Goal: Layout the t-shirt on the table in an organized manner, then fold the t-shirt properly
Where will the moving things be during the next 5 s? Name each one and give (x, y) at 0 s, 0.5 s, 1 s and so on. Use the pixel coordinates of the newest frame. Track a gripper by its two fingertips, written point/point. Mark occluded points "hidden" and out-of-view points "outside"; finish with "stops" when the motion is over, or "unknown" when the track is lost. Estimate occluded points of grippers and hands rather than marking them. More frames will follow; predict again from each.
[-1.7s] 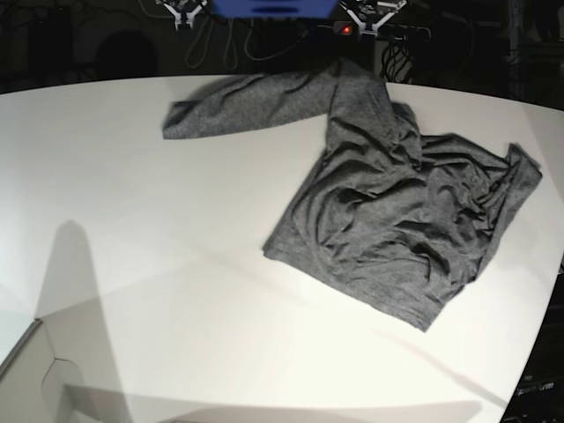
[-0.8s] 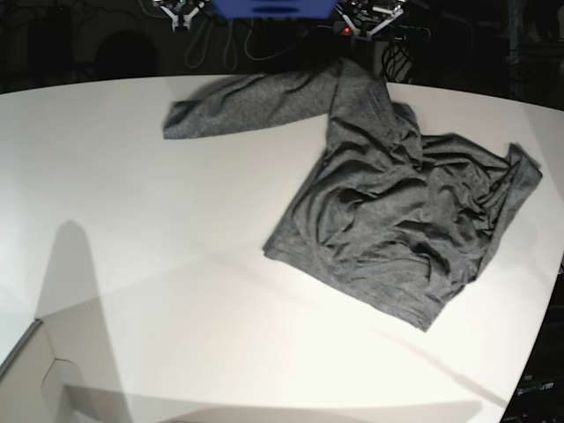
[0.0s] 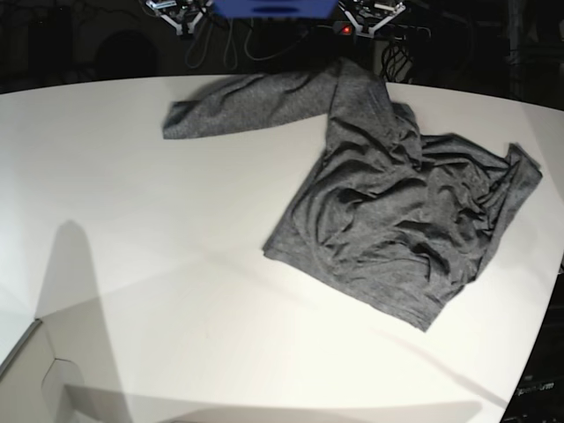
robot's left gripper: (357, 4)/(357, 4) (360, 6)/(360, 6) (360, 7)/(359, 7) outside (411, 20)/(411, 20) (451, 48)/(451, 48) (475, 114)/(471, 115) (516, 252)/(490, 264) (477, 281)/(456, 296) (447, 274)/(424, 285) (430, 267)/(429, 267)
robot's right gripper: outside (194, 0)/(193, 1) (194, 0)/(193, 1) outside (132, 27)/(131, 27) (129, 84)/(128, 84) (150, 157)/(136, 157) (165, 142)/(138, 143) stops

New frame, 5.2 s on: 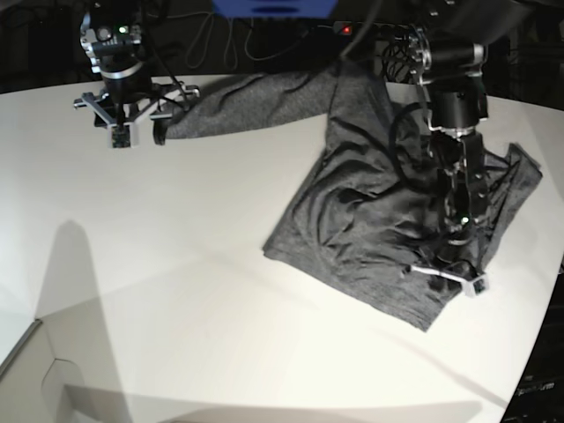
grey long-sleeved t-shirt: (384, 194) (377, 198) (365, 196) (348, 191) (340, 188) (338, 187) (338, 188) (339, 190) (339, 190) (335, 189) (333, 189)
robot's left gripper: (435, 280)/(434, 280) (461, 354)/(460, 355) (381, 302)/(379, 303) (224, 250)/(222, 249) (191, 205)/(189, 205) (186, 185)/(184, 184) (223, 200)/(197, 184) (433, 223)/(407, 225) (477, 216)/(453, 222) (453, 262)/(428, 266) (376, 279)/(358, 279)
robot's right gripper: (162, 138)/(136, 140) (152, 172)/(126, 173) (156, 197)/(129, 199) (74, 203)/(48, 200) (67, 193)/(42, 190) (81, 193)/(55, 190) (90, 194)/(54, 191) (188, 182)/(154, 197) (204, 177)/(177, 189) (186, 189)/(185, 190) (185, 176)/(183, 177)

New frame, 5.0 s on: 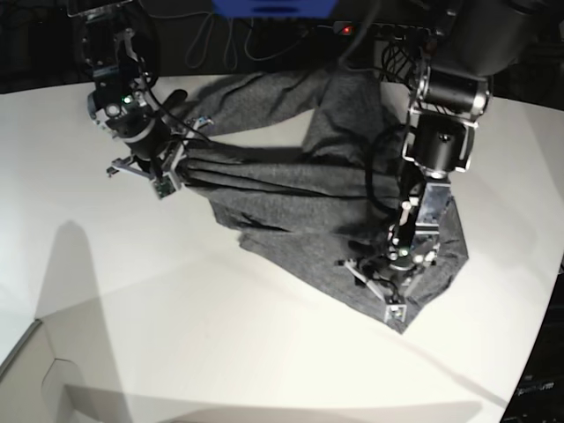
grey long-sleeved t-shirt: (333, 189) (310, 198) (267, 237) (235, 256) (228, 263) (283, 291) (302, 308) (252, 281) (254, 273) stops
robot's left gripper: (376, 279)/(358, 279) (477, 269)/(461, 270) (525, 240)/(510, 247) (507, 216)/(492, 223) (499, 197)/(484, 204) (528, 181)/(514, 188) (514, 177)/(500, 184) (517, 182)/(503, 188) (471, 240)/(455, 245) (390, 244)/(374, 246) (389, 246)/(373, 249)
robot's right gripper: (185, 176)/(183, 177) (144, 225)/(142, 225) (122, 369)/(120, 369) (120, 400)/(118, 401) outside outside outside (105, 411)/(103, 411) (57, 304)/(55, 304) (65, 294)/(62, 294) (66, 287)/(64, 287)

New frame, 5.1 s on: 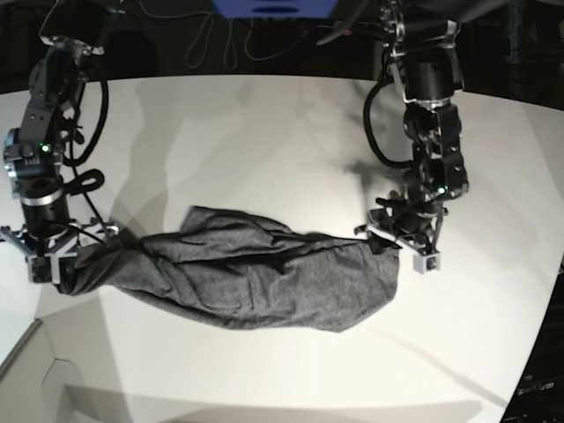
grey long-sleeved t-shirt: (254, 272) (254, 272) (273, 266) (292, 259) (289, 269) (288, 288) (288, 295) (289, 291) (292, 285) (294, 279) (303, 277)
robot's left gripper: (388, 247)/(372, 250) (380, 248)/(379, 248) (417, 287)/(416, 288) (541, 276)/(540, 277) (561, 288)/(560, 289) (545, 317)/(544, 318) (506, 375)/(505, 375) (485, 341)/(468, 349) (490, 246)/(473, 254) (436, 235)/(418, 240) (456, 266)/(454, 267)
robot's right gripper: (66, 287)/(64, 287) (66, 287)/(64, 287) (66, 283)/(64, 283) (49, 282)/(46, 282) (38, 334)/(36, 334) (72, 389)/(70, 389) (82, 405)/(80, 405) (84, 390)/(82, 390) (92, 353)/(90, 353) (100, 338)/(98, 338) (98, 334)/(97, 334)

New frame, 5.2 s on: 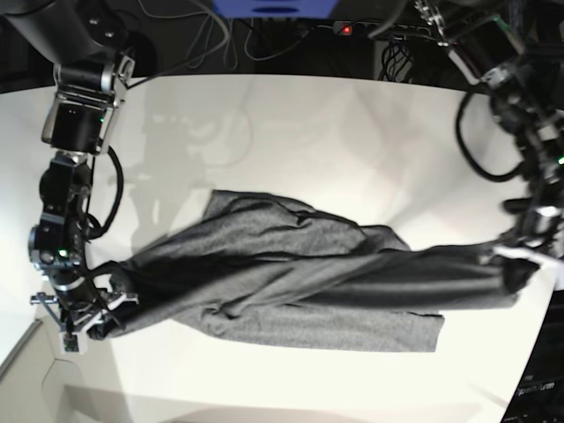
grey long-sleeved t-shirt: (307, 277) (307, 261) (298, 248) (293, 244) (289, 241) (285, 238) (290, 237) (308, 227) (316, 216) stops
robot's left gripper: (518, 283)/(516, 284) outside (546, 149)/(545, 150) (526, 165)/(520, 174) (534, 263)/(521, 279) (422, 318)/(402, 333) (402, 307)/(380, 318) (449, 269)/(429, 281) (453, 274)/(436, 287) (456, 275)/(441, 292) (445, 287)/(430, 303)
robot's right gripper: (99, 333)/(97, 333) (91, 294)/(89, 294) (82, 237)/(80, 238) (80, 213)/(78, 213) (82, 212)/(80, 212) stops

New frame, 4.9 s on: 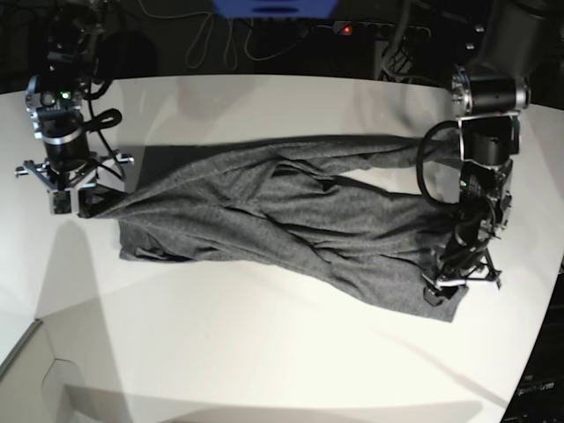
grey long-sleeved t-shirt: (316, 217) (316, 217) (315, 216) (310, 214) (305, 211) (301, 208) stops
robot's left gripper: (445, 286)/(431, 303) (436, 290)/(422, 306) (432, 311)/(432, 311) (488, 322)/(488, 322) (536, 238)/(536, 238) (502, 231)/(500, 238) (468, 234)/(455, 256) (457, 252)/(457, 252) (467, 235)/(461, 246) (469, 232)/(459, 252) (451, 248)/(451, 248)
robot's right gripper: (86, 212)/(84, 212) (88, 205)/(86, 205) (87, 217)/(85, 217) (75, 255)/(73, 255) (58, 247)/(56, 247) (67, 231)/(65, 232) stops

